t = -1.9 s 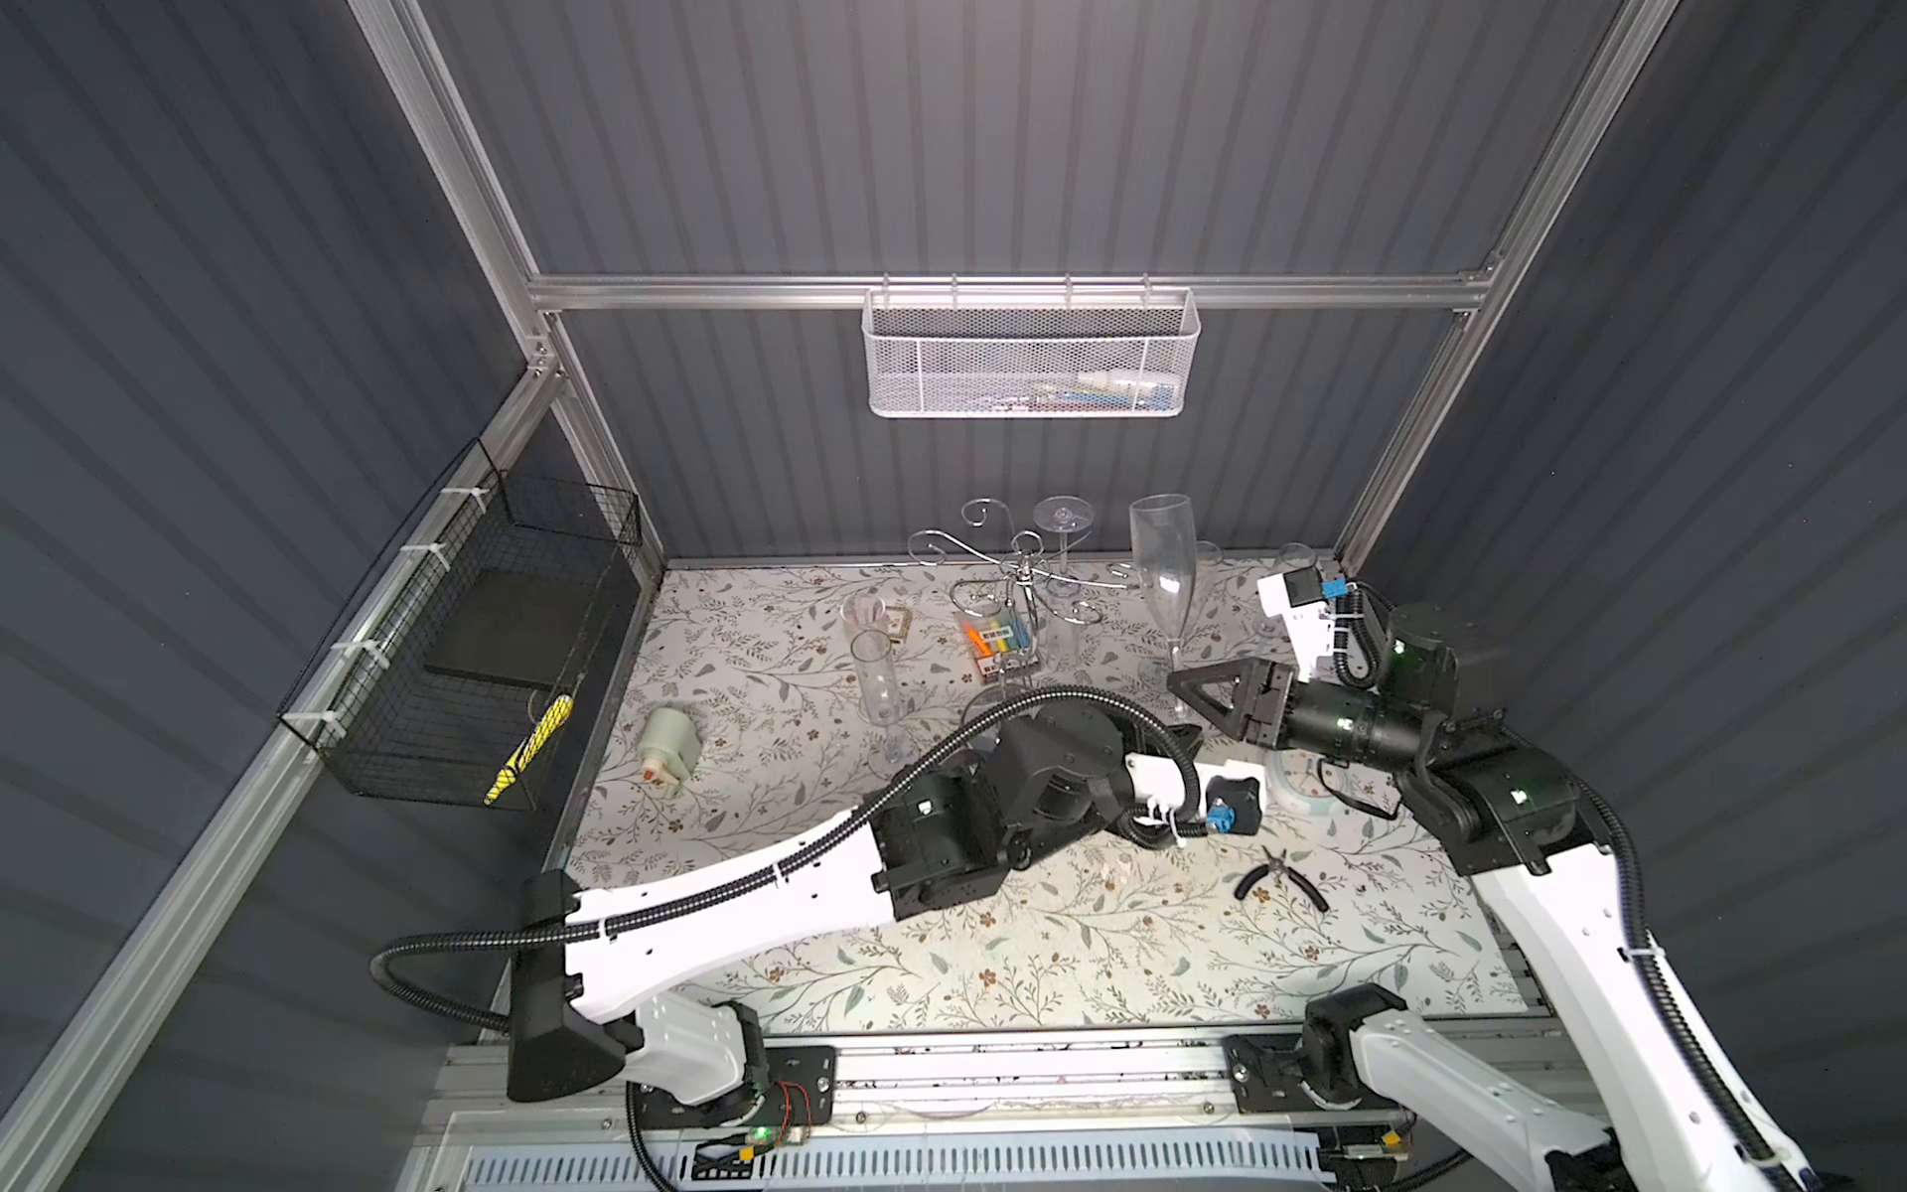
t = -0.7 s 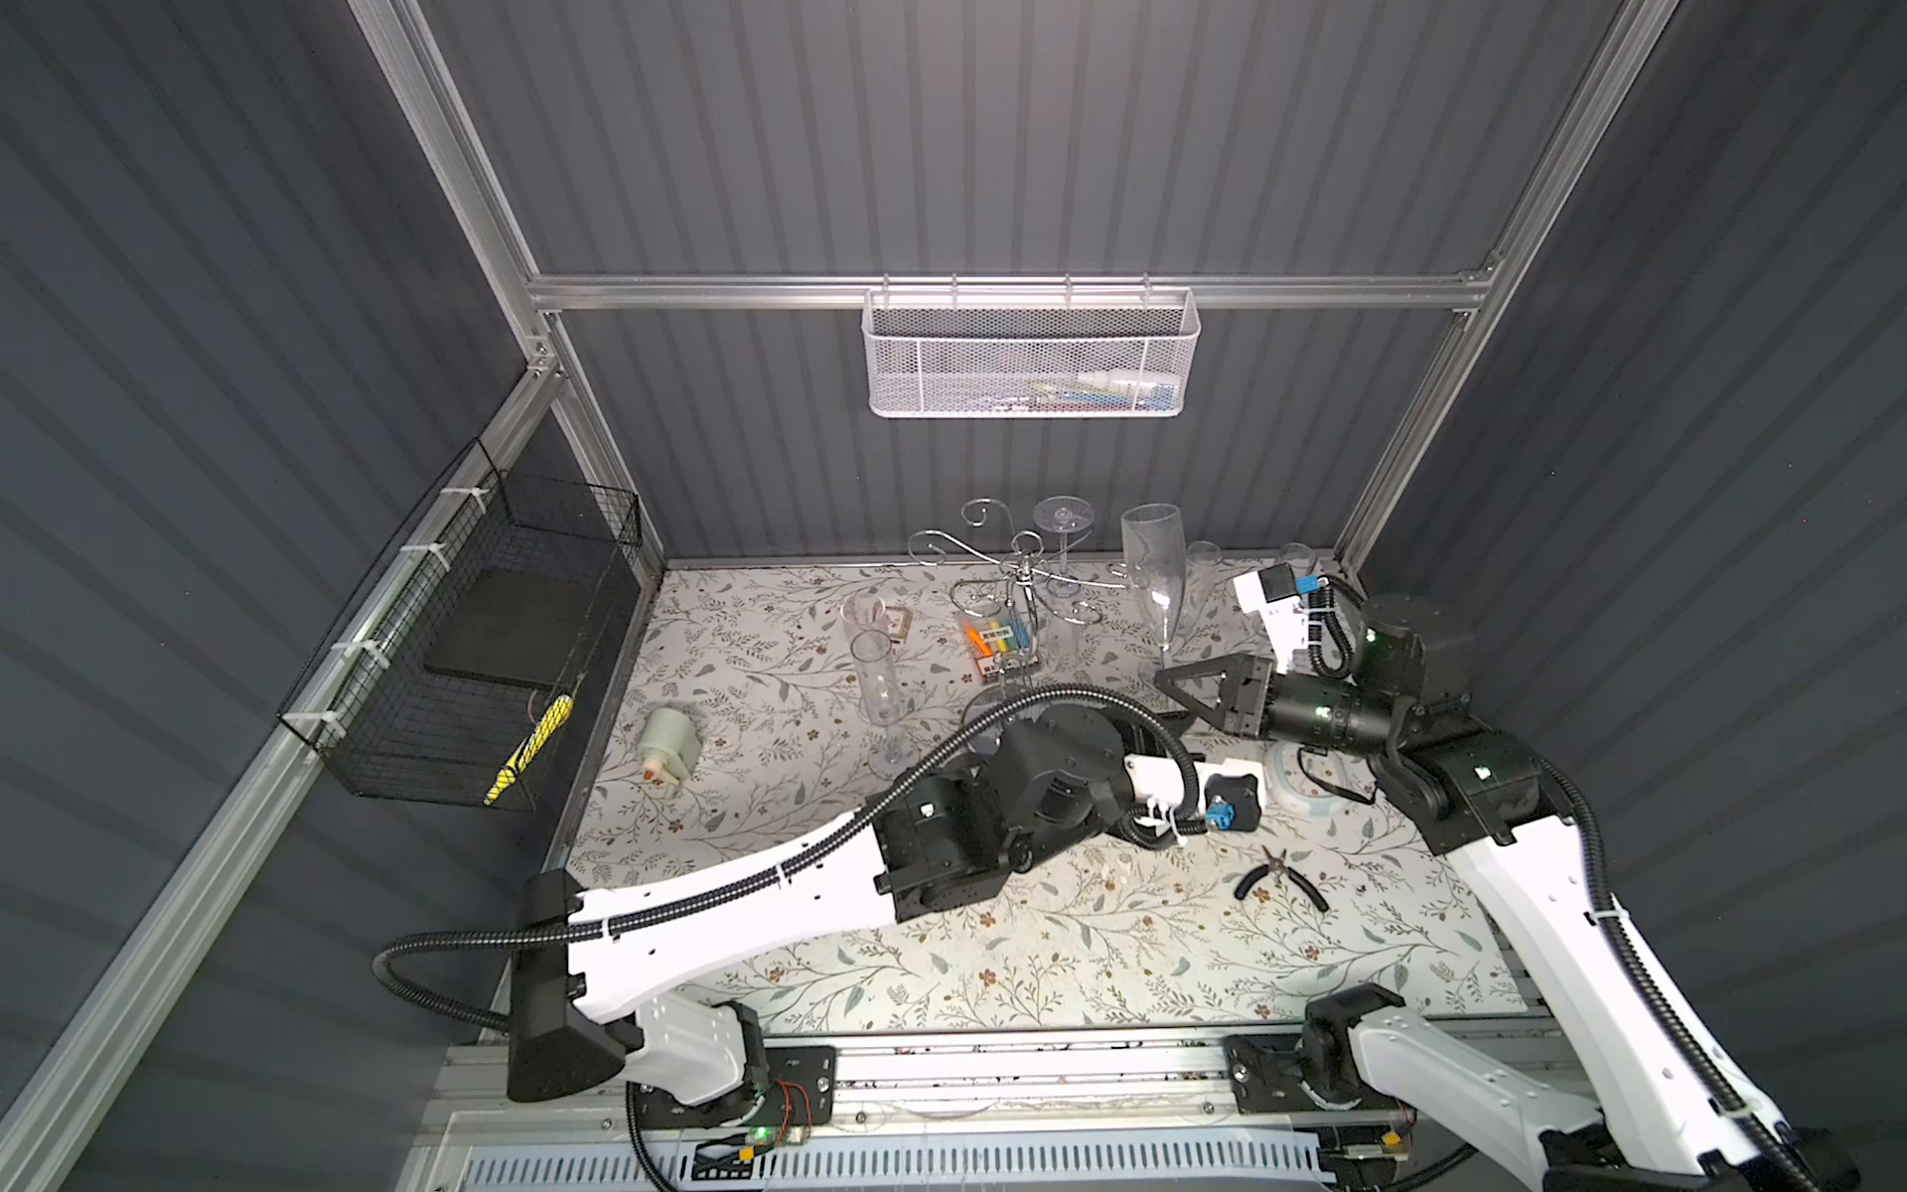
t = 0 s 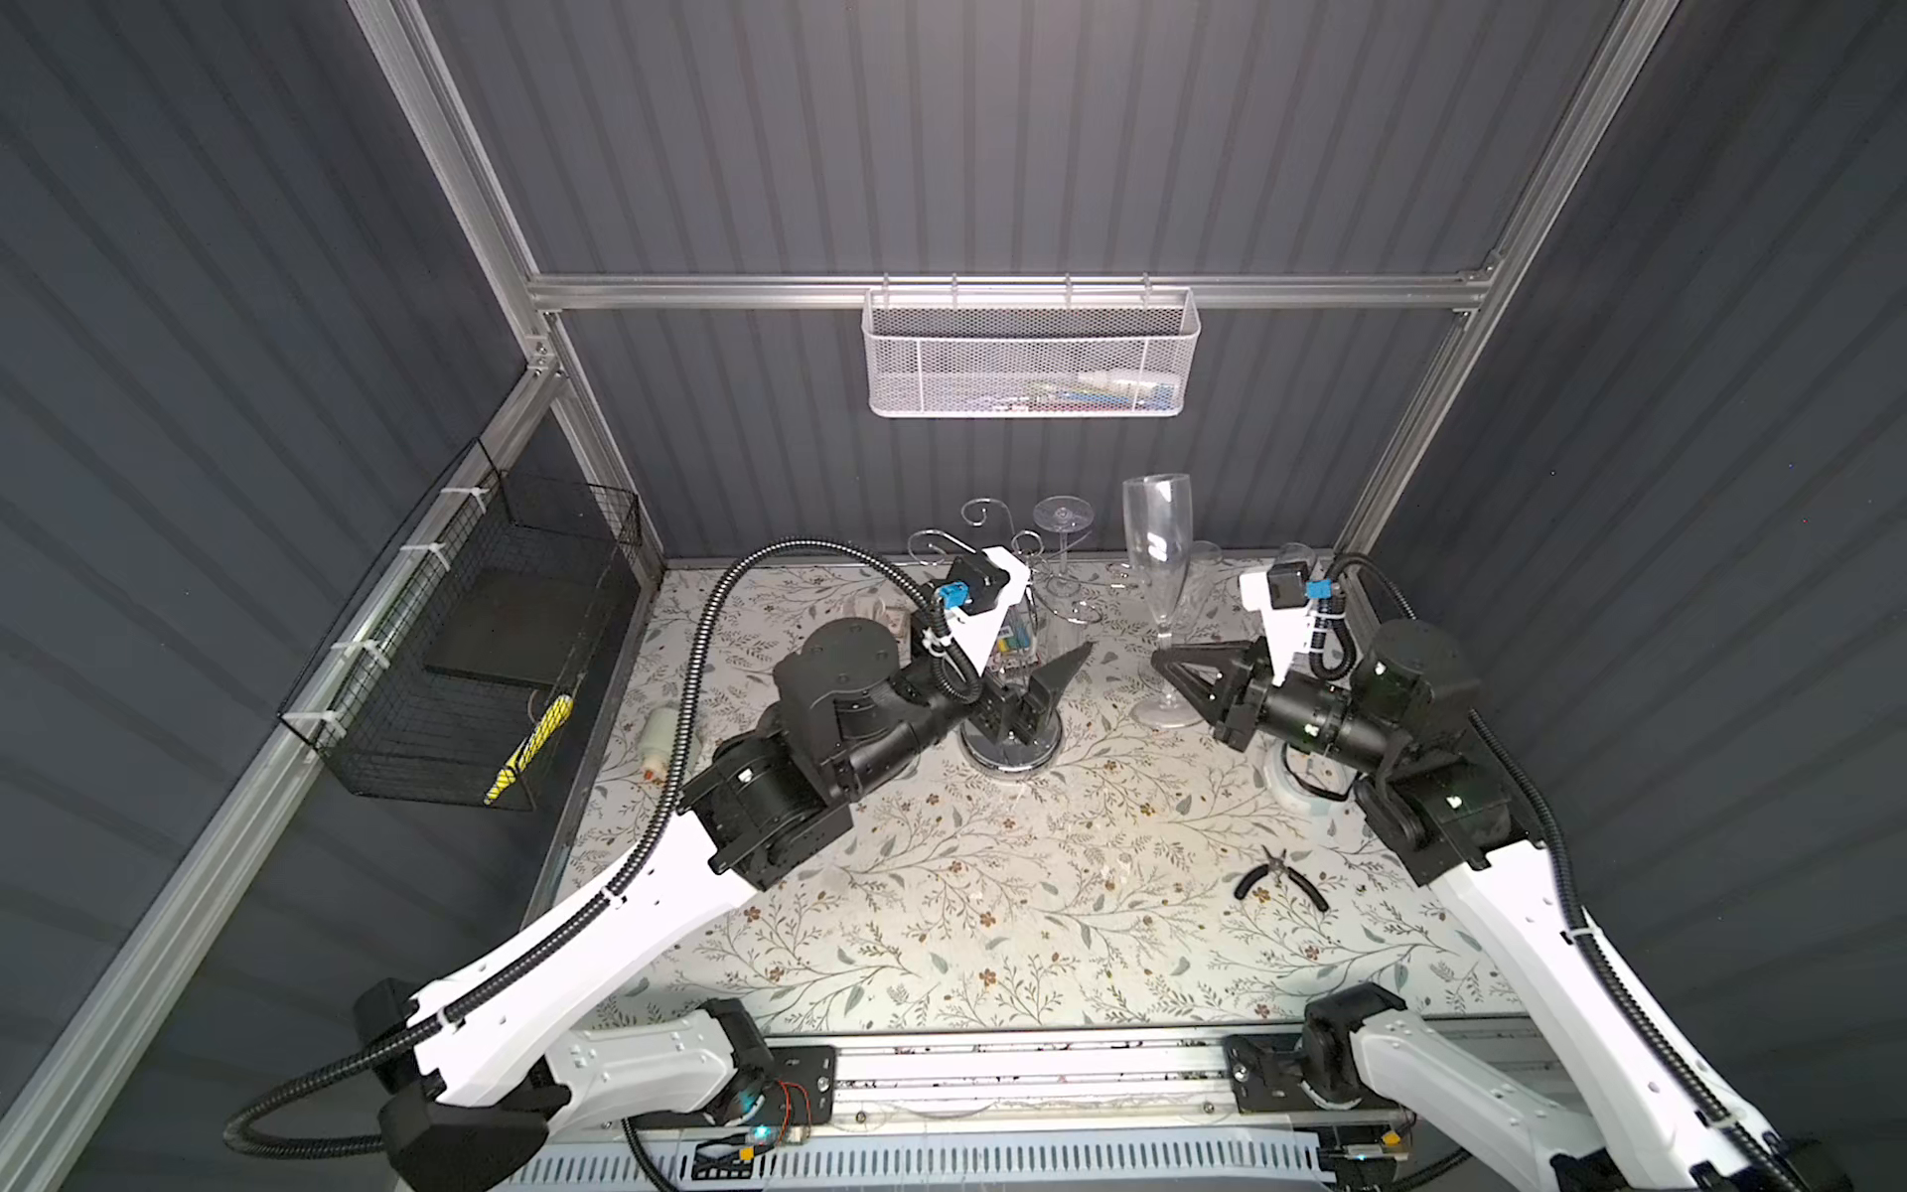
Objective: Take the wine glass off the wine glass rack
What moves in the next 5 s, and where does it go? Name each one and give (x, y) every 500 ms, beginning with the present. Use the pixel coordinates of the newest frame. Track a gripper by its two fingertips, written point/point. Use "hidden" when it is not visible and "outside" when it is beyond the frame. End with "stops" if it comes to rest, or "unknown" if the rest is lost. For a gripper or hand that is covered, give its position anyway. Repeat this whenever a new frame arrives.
clear champagne flute: (1162, 587) (1130, 612) (1092, 638) (1075, 651) (1055, 667) (1034, 685) (964, 736) (905, 766) (903, 769) (915, 766) (919, 766)
robot's left gripper: (1012, 583)/(1087, 647) (1044, 579)/(1095, 623) (1065, 578)/(1107, 616) (1082, 584)/(1109, 602) (1083, 583)/(1106, 598) (1047, 612)/(1073, 631) (970, 656)/(1005, 680) (908, 705)/(950, 728) (887, 717)/(933, 736) (904, 722)/(948, 740) (910, 724)/(953, 741)
robot's right gripper: (1151, 656)/(1153, 653) (1127, 682)/(1129, 677) (1089, 704)/(1091, 699) (1072, 713)/(1073, 709) (1070, 711)/(1072, 706) (1083, 716)/(1123, 663) (1139, 711)/(1195, 661) (1153, 729)/(1215, 681) (1150, 727)/(1216, 683) (1146, 717)/(1216, 679) (1150, 712)/(1222, 677)

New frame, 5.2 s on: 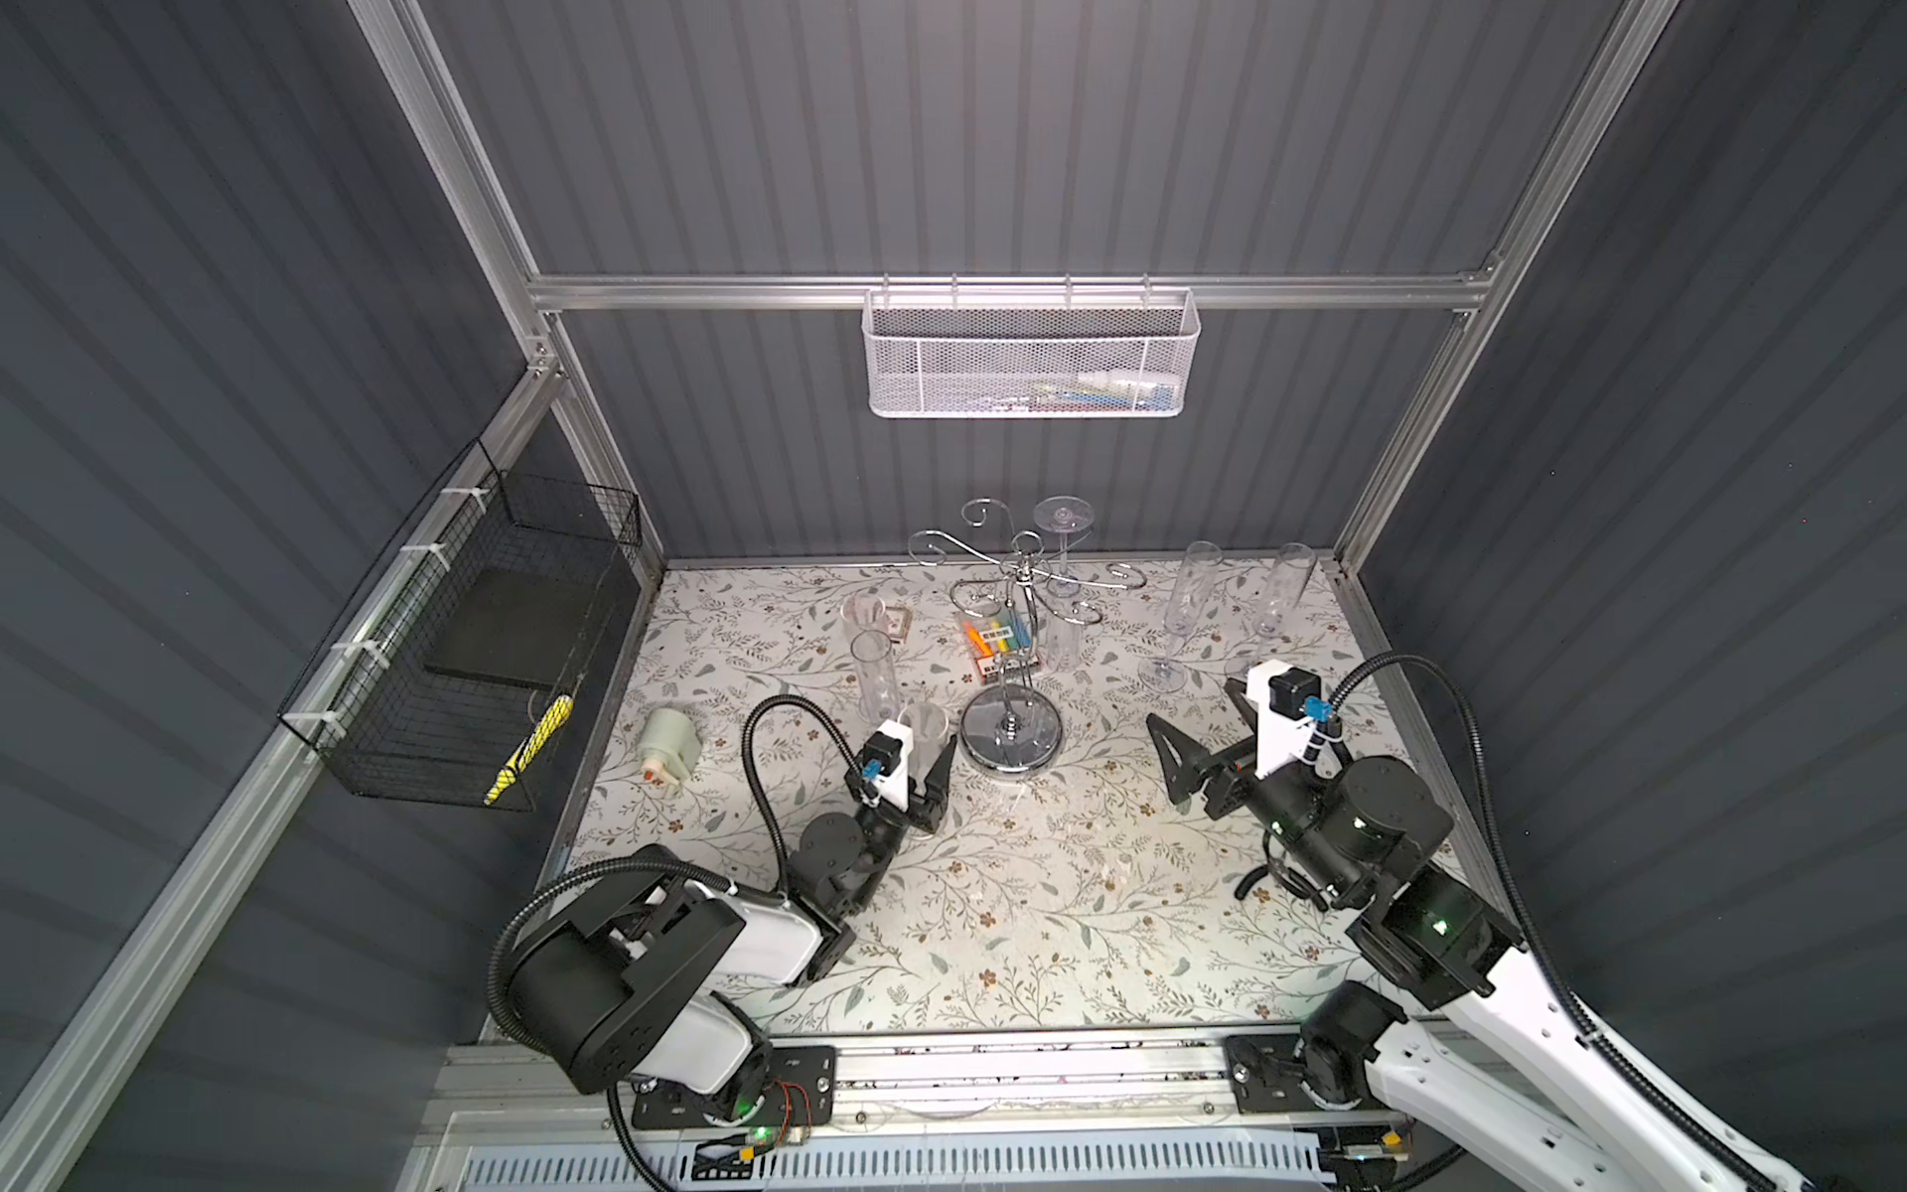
robot's left gripper: (909, 721)/(952, 738) (902, 724)/(945, 738) (884, 720)/(957, 744) (851, 685)/(934, 710) (801, 630)/(898, 647) (774, 633)/(874, 641) (781, 637)/(880, 643) (796, 636)/(892, 644) (792, 647)/(888, 650) stops
robot's right gripper: (1150, 712)/(1222, 678) (1150, 714)/(1223, 681) (1154, 714)/(1227, 681) (1167, 698)/(1242, 672) (1163, 577)/(1247, 565) (1187, 513)/(1264, 515) (1170, 466)/(1240, 482) (1117, 465)/(1147, 490) (1086, 494)/(1101, 519) (1068, 492)/(1079, 515) (1061, 494)/(1068, 510)

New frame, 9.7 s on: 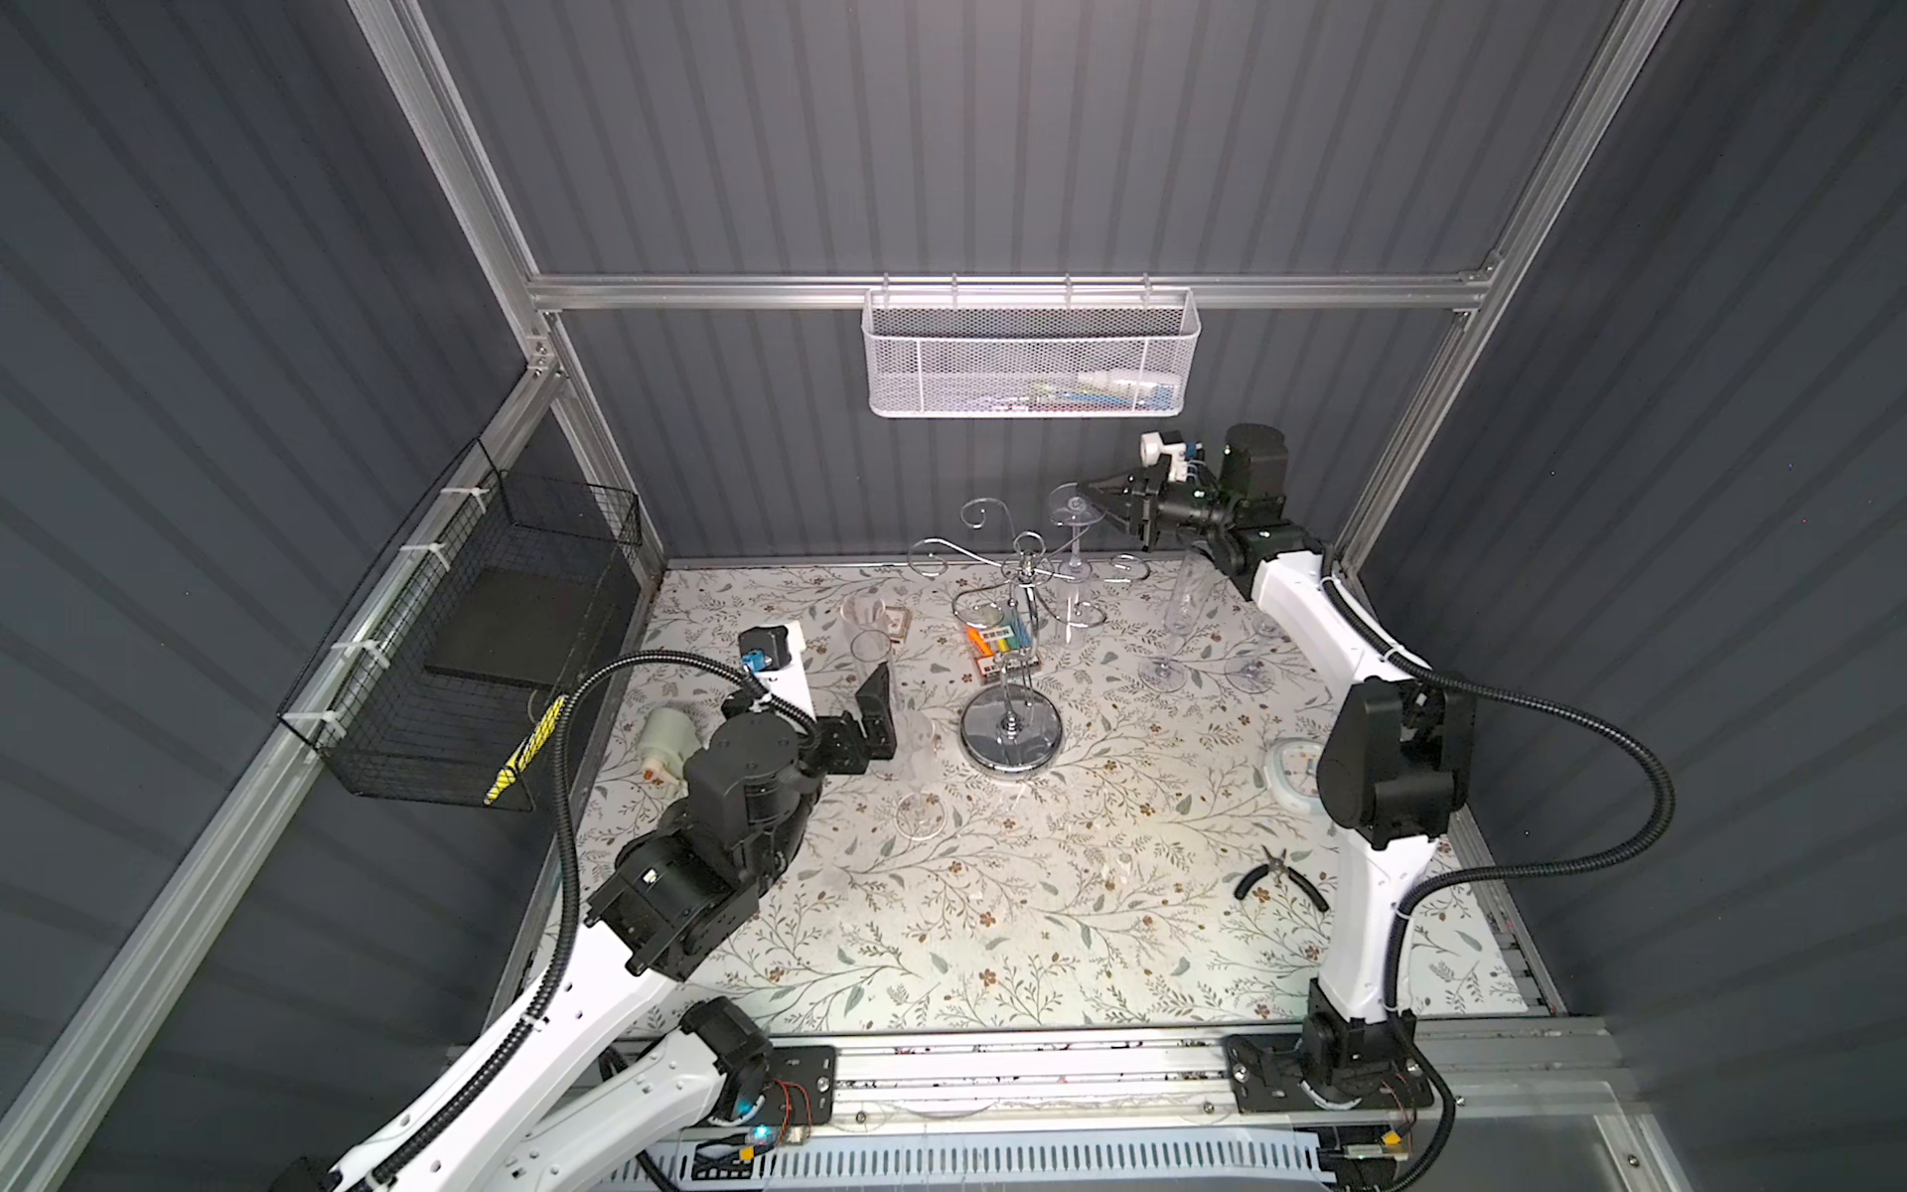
clear champagne flute: (1073, 581) (1082, 575) (1072, 577) (1060, 569) (1075, 548) (1139, 533) (1203, 552) (1204, 548) (1201, 541) (1179, 520) (1152, 495)
robot's left gripper: (792, 671)/(884, 669) (793, 671)/(884, 669) (795, 672)/(887, 670) (786, 671)/(878, 669) (780, 676)/(872, 673) (807, 660)/(897, 662) (889, 595)/(959, 588) (922, 578)/(980, 567) (929, 583)/(985, 572) (995, 582)/(1034, 561) (1072, 574)/(1093, 549)
robot's right gripper: (1081, 489)/(1081, 491) (1094, 483)/(1094, 485) (1089, 496)/(1089, 499) (1061, 465)/(1061, 468) (1054, 457)/(1055, 459) (1124, 430)/(1124, 432) (1189, 466)/(1190, 467) (1193, 465)/(1194, 465) (1189, 462)/(1190, 462) (1207, 506)/(1208, 503) (1178, 590)/(1178, 585)

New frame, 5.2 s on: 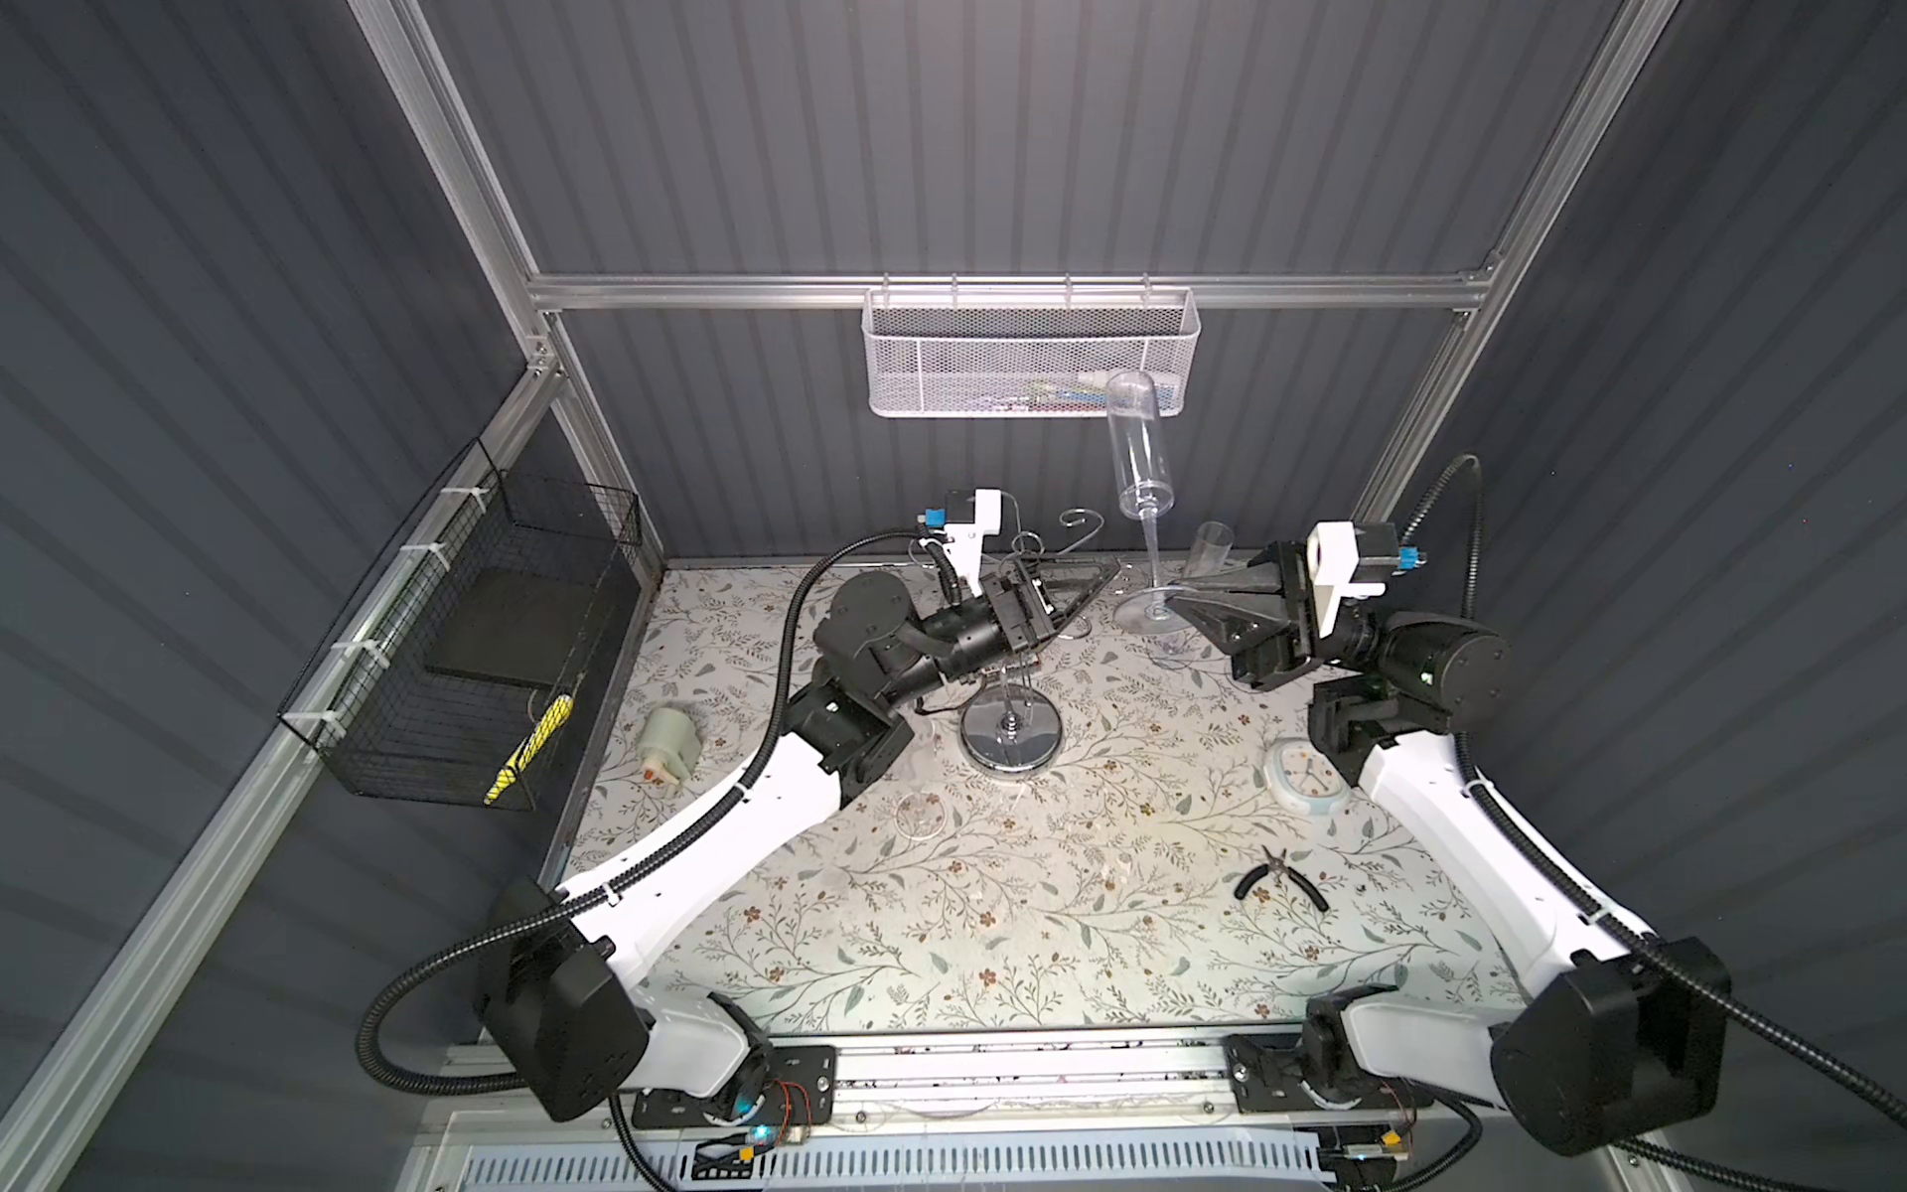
clear champagne flute: (1141, 486) (1113, 506) (1091, 519) (1091, 506) (1069, 477) (1078, 463) (1123, 495) (1121, 495) (1120, 495) (1160, 515) (1235, 548)
robot's left gripper: (1095, 584)/(1114, 563) (1112, 591)/(1124, 576) (1124, 593)/(1129, 587) (1126, 590)/(1127, 588) (1073, 568)/(1078, 570) (1058, 571)/(1065, 577) (1077, 586)/(1084, 593) (1078, 586)/(1085, 593) (1080, 585)/(1087, 591) (1058, 569)/(1105, 615) (1029, 556)/(1088, 616)
robot's right gripper: (1157, 613)/(1156, 608) (1123, 648)/(1122, 643) (1111, 663)/(1110, 658) (1111, 699)/(1108, 634) (1173, 598)/(1216, 508) (1145, 488)/(1183, 439) (1087, 487)/(1111, 459) (1087, 492)/(1103, 470) (1089, 487)/(1104, 466) (1108, 514)/(1122, 486) (1210, 539)/(1239, 503)

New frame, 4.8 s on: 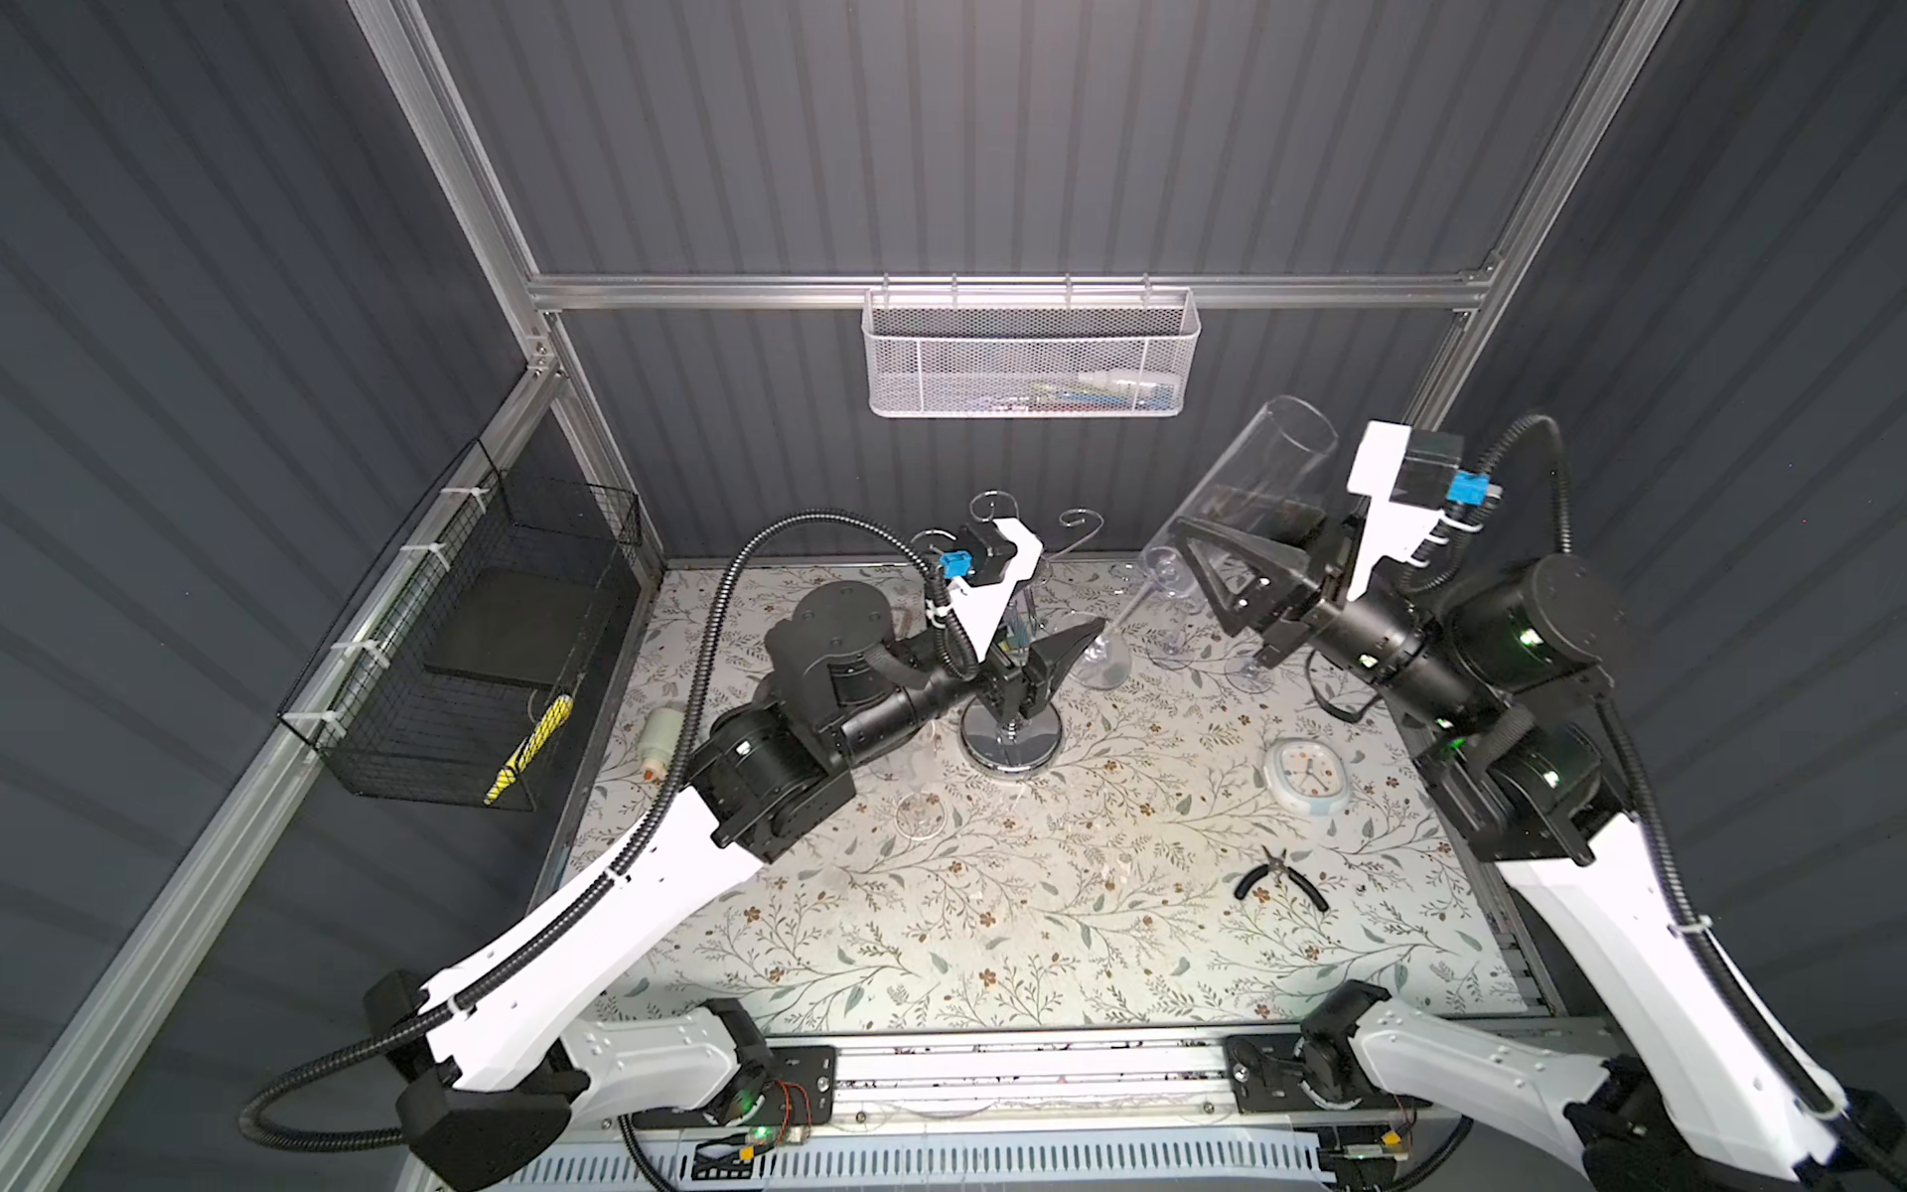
clear champagne flute: (1216, 527) (1264, 578) (1268, 626) (1220, 651) (1180, 652) (1160, 648) stops
robot's left gripper: (1041, 564)/(1097, 620) (1026, 580)/(1083, 636) (937, 591)/(1003, 635) (849, 614)/(922, 644) (838, 618)/(913, 643) (845, 623)/(920, 646) (844, 630)/(920, 653) (821, 620)/(922, 647) (744, 634)/(855, 638) (725, 744)/(807, 739) (724, 751)/(798, 741)
robot's right gripper: (1172, 529)/(1194, 493) (1234, 568)/(1272, 537) (1242, 613)/(1283, 598) (1195, 630)/(1228, 621) (1166, 622)/(1195, 613) (1141, 625)/(1170, 614) (1127, 630)/(1168, 614) (1135, 617)/(1202, 596) (1210, 626)/(1294, 615) (1247, 730)/(1326, 739) (1252, 703)/(1326, 713)

